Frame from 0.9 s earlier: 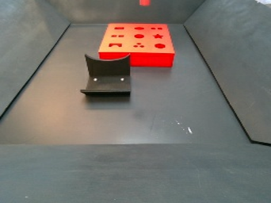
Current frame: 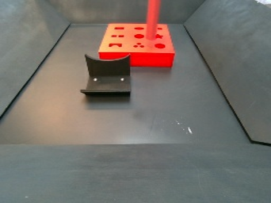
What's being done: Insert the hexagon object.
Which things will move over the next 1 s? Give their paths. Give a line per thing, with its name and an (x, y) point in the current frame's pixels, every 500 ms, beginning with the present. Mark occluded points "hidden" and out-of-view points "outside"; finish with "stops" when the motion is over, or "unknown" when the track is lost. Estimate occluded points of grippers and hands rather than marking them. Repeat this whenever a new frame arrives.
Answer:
red hexagonal peg: (153, 15) (160, 18) (164, 20)

